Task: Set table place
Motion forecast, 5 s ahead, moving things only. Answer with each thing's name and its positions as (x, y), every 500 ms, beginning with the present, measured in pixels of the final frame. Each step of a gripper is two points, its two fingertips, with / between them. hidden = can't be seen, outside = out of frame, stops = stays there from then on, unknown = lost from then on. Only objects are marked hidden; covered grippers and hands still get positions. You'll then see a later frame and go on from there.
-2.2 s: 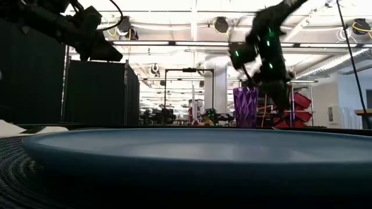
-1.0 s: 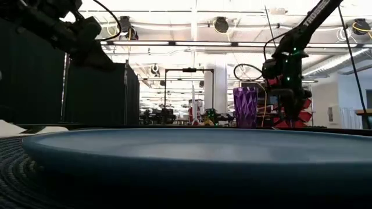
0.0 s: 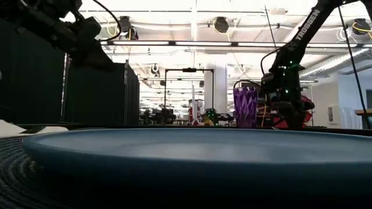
silvery utensil: (285, 129) (285, 129) (287, 127) (290, 110) (313, 116) (337, 122) (357, 130) (361, 134) hidden hidden hidden
right gripper: (294, 131)/(298, 129) (295, 131)/(298, 130) (296, 129)/(299, 128) (295, 114)/(297, 113) (315, 114)/(318, 113) (335, 113)/(339, 113) (360, 120)/(364, 119) (366, 130)/(370, 129) (362, 136)/(366, 135) (358, 139)/(362, 138) (362, 140)/(363, 138)

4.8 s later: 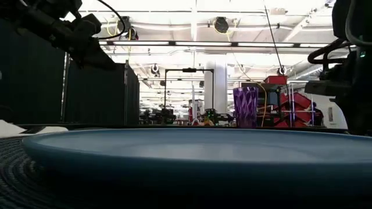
right gripper: (357, 140)/(362, 139) (369, 139)/(365, 137) outside outside outside outside (322, 106)/(313, 103) (252, 74)/(246, 70) (253, 79)/(243, 73) (261, 89)/(246, 87) (251, 111)/(247, 106)

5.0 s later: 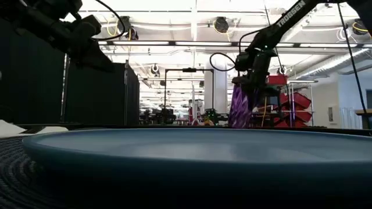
purple faceted cup: (242, 106) (227, 63) (221, 56) (224, 82) (228, 89) (232, 91) (236, 91) (238, 91) (244, 92) (241, 95) (239, 97)
right gripper: (251, 111)/(247, 106) (234, 70)/(231, 64) (226, 65)/(226, 61) (232, 97)/(231, 90) (236, 105)/(234, 97) (239, 104)/(236, 96) (241, 100)/(242, 94) (243, 100)/(244, 94) (249, 100)/(249, 94) (246, 100)/(247, 95) (243, 101)/(246, 95)

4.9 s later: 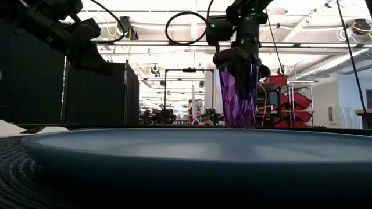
left gripper: (111, 74)/(112, 71) (111, 74)/(112, 71) (111, 74)/(112, 71) (111, 74)/(112, 71) (114, 59)/(115, 56) (117, 40)/(117, 36) (120, 27)/(119, 23) (119, 38)/(118, 34) (119, 53)/(118, 48) (117, 52)/(117, 46) (110, 54)/(109, 49)
right gripper: (243, 101)/(245, 95) (243, 100)/(247, 95) (236, 83)/(242, 79) (245, 48)/(249, 44) outside outside outside (302, 34)/(315, 23) (305, 48)/(320, 37) (302, 50)/(315, 38) (301, 47)/(314, 36)

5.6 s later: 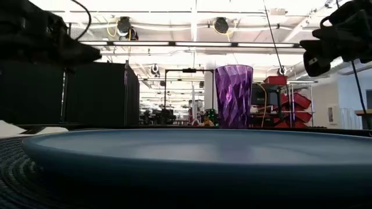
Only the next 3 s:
right gripper: (300, 44)/(312, 33) (294, 56)/(303, 49) (298, 59)/(309, 51) stops

